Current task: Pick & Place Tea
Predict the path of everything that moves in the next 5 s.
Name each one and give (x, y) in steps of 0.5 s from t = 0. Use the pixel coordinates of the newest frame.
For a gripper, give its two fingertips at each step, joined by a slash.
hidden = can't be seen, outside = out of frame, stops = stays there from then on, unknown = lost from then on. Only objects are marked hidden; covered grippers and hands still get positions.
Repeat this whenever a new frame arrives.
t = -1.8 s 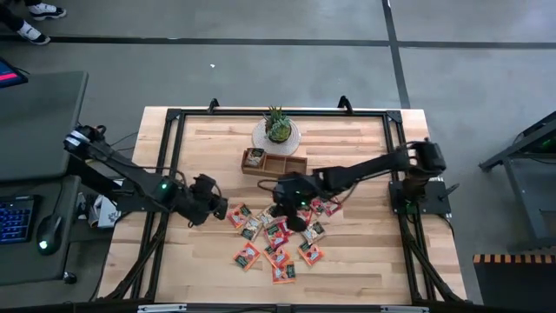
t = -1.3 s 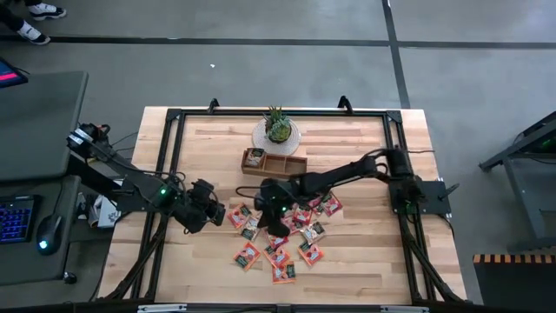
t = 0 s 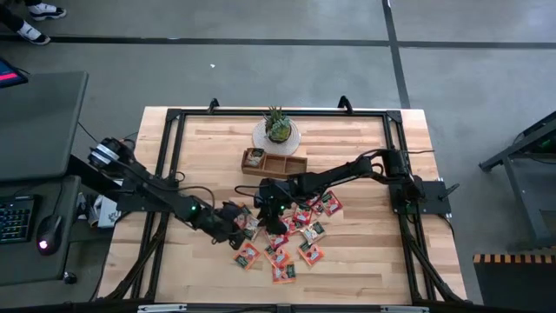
beige tea packet: (251, 229) (251, 229) (251, 229) (251, 228) (250, 227) (250, 226) (250, 225) (250, 224) (250, 224) (248, 223) (248, 196)
robot's left gripper: (245, 235)/(245, 235) (246, 238)/(246, 238) (245, 236)/(245, 236) (245, 236)/(245, 236) (245, 236)/(245, 236) (245, 236)/(245, 236) (245, 236)/(245, 236) (246, 236)/(246, 236) (246, 236)/(246, 236) (244, 231)/(244, 231) (238, 211)/(238, 211)
robot's right gripper: (259, 226)/(258, 219) (258, 223)/(258, 216) (262, 226)/(264, 221) (260, 234)/(262, 230) (255, 236)/(256, 232) (255, 235)/(256, 230) (254, 233)/(256, 227) (254, 236)/(256, 231) (255, 230)/(255, 230) (259, 225)/(259, 225) (253, 199)/(253, 199)

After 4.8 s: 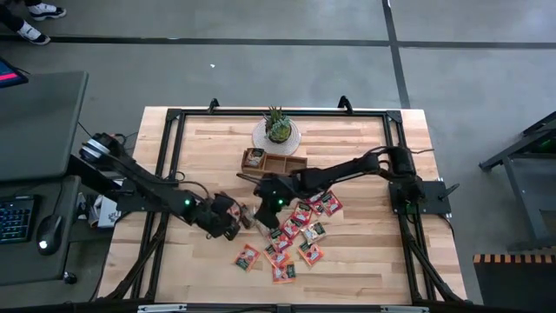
beige tea packet: (248, 216) (248, 167) (249, 121) (251, 115) (250, 121) (249, 126) (247, 130) (245, 135) (241, 138) (239, 144) (244, 148)
robot's left gripper: (236, 220)/(236, 220) (233, 189)/(233, 189) (215, 147)/(215, 147) (214, 124)/(212, 129) (232, 115)/(232, 127) (252, 121)/(253, 133) (245, 120)/(246, 124) (244, 126)/(244, 126) (238, 129)/(238, 129) (239, 136)/(239, 136) (250, 147)/(250, 147)
robot's right gripper: (255, 215)/(255, 215) (257, 169)/(257, 169) (259, 127)/(259, 127) (263, 122)/(263, 122) (263, 130)/(263, 130) (260, 133)/(260, 133) (258, 138)/(258, 138) (257, 140)/(257, 140) (265, 139)/(268, 130) (322, 119)/(327, 107) (332, 121)/(337, 109)

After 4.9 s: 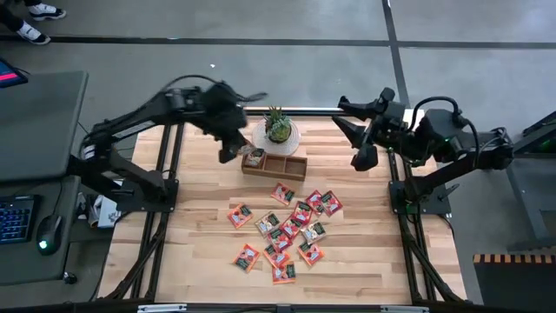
beige tea packet: (244, 148) hidden hidden hidden hidden hidden (255, 156) stops
robot's left gripper: (247, 144)/(247, 144) (257, 154)/(257, 154) (262, 152)/(262, 152) (262, 156)/(262, 156) (260, 160)/(260, 160) (262, 158)/(262, 159) (260, 148)/(259, 155) (272, 120)/(273, 128) (246, 111)/(248, 120) (242, 151)/(245, 159) (255, 200)/(258, 207)
robot's right gripper: (333, 118)/(338, 106) (330, 124)/(335, 112) (330, 124)/(335, 112) (330, 124)/(335, 112) (330, 123)/(335, 112) (330, 123)/(335, 112) (330, 124)/(335, 113) (329, 127)/(334, 115) (327, 136)/(331, 124) (318, 160)/(320, 148) (315, 165)/(319, 154)

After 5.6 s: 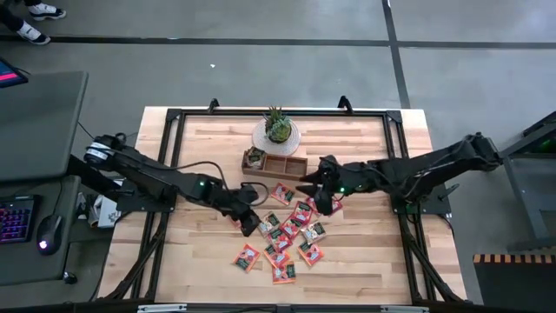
robot's left gripper: (260, 220)/(262, 222) (265, 230)/(265, 230) (263, 231)/(263, 231) (263, 229)/(263, 229) (264, 229)/(264, 229) (265, 228)/(265, 228) (266, 228)/(266, 228) (266, 228)/(266, 228) (267, 229)/(267, 229) (267, 228)/(267, 229) (257, 226)/(262, 234)
robot's right gripper: (297, 189)/(299, 181) (297, 187)/(300, 180) (291, 194)/(293, 188) (286, 211)/(289, 207) (282, 213)/(286, 209) (282, 213)/(287, 209) (277, 221)/(282, 217) (276, 222)/(282, 219) (279, 222)/(280, 222) stops

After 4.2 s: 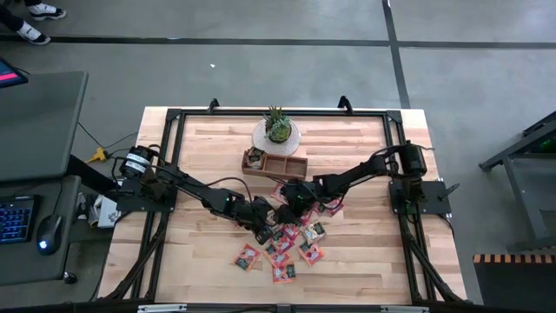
beige tea packet: (272, 220) (271, 220) (270, 219) (280, 199) (297, 167) (295, 165) (288, 165) (288, 163) (287, 162) stops
robot's left gripper: (267, 229)/(267, 229) (265, 229)/(267, 232) (249, 218)/(254, 226) (240, 200)/(246, 208) (248, 179)/(251, 189) (245, 148)/(248, 159) (262, 153)/(265, 165) (278, 152)/(280, 164) (283, 152)/(284, 164) (280, 154)/(281, 166) (284, 155)/(285, 167)
robot's right gripper: (279, 222)/(280, 222) (279, 221)/(279, 221) (277, 219)/(277, 219) (286, 201)/(286, 201) (306, 167)/(306, 167) (302, 166)/(302, 166) (294, 167)/(294, 167) (294, 167)/(294, 167) (292, 166)/(292, 166) (290, 165)/(290, 165) (288, 164)/(288, 164)

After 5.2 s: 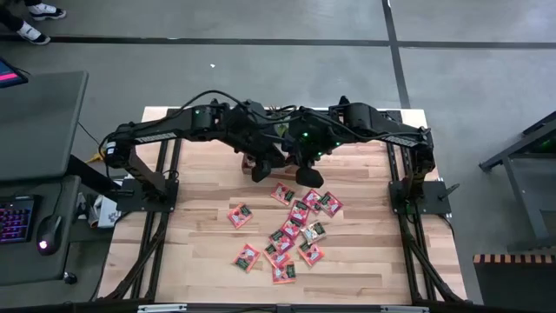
beige tea packet: (283, 159) (282, 159) (277, 158) (263, 153) (256, 154) (253, 157) (252, 158) stops
robot's left gripper: (284, 158)/(284, 166) (284, 162)/(284, 162) (280, 155)/(280, 155) (270, 143)/(270, 143) (260, 142)/(260, 142) (254, 145)/(254, 145) (254, 149)/(254, 149) (257, 151)/(257, 151) stops
robot's right gripper: (288, 164)/(288, 164) (288, 164)/(288, 164) (293, 158)/(293, 153) (323, 137)/(325, 129) (353, 121)/(356, 113) (354, 121)/(356, 113) (354, 115)/(358, 107) stops

